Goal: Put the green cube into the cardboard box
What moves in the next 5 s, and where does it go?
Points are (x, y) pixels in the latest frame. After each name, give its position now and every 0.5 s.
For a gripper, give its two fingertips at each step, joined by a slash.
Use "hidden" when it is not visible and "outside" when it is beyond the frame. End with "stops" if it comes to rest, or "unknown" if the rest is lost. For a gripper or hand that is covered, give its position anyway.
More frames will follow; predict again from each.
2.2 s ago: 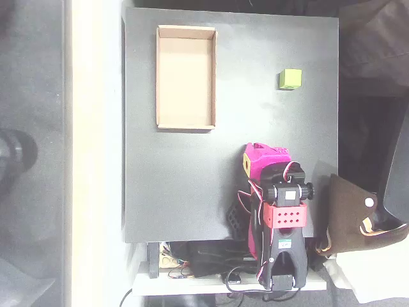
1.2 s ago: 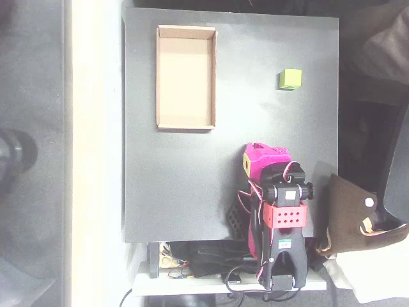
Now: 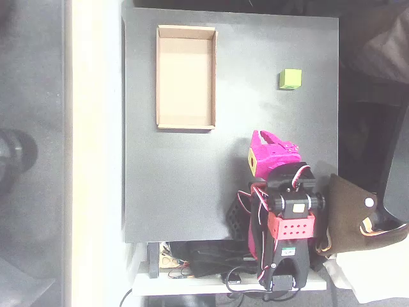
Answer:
gripper: (258, 132)/(258, 132) (274, 108)/(274, 108) (289, 46)/(289, 46) (293, 29)/(293, 29) (312, 42)/(313, 42) (306, 46)/(326, 53) (295, 61)/(315, 68) (281, 77)/(300, 83) (278, 84)/(297, 89) (281, 72)/(299, 78) (279, 74)/(294, 79)

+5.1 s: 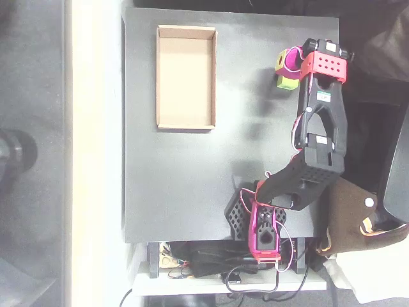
green cube: (288, 79) (290, 75) hidden (325, 33) (277, 29) (212, 42) hidden hidden hidden hidden hidden
gripper: (280, 74)/(291, 78) (280, 74)/(291, 77) (296, 47)/(309, 51) (319, 26)/(335, 30) (263, 18)/(280, 17) (188, 42)/(204, 35) (180, 60)/(193, 54) (183, 78)/(195, 72) (184, 82)/(196, 76) (181, 76)/(193, 71) (181, 76)/(200, 68)

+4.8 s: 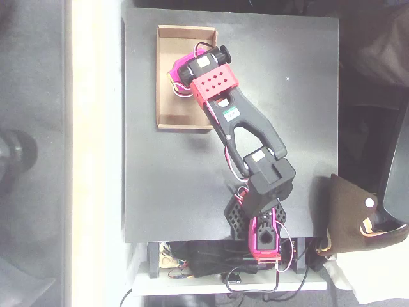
gripper: (181, 76)/(194, 71) (182, 76)/(206, 65) (179, 58)/(206, 46) (199, 27)/(235, 14) (286, 6)/(325, 7) (302, 6)/(338, 10) (302, 35)/(318, 37) (280, 98)/(280, 98) (265, 123)/(265, 123) (259, 134)/(259, 134) (257, 141)/(257, 141)

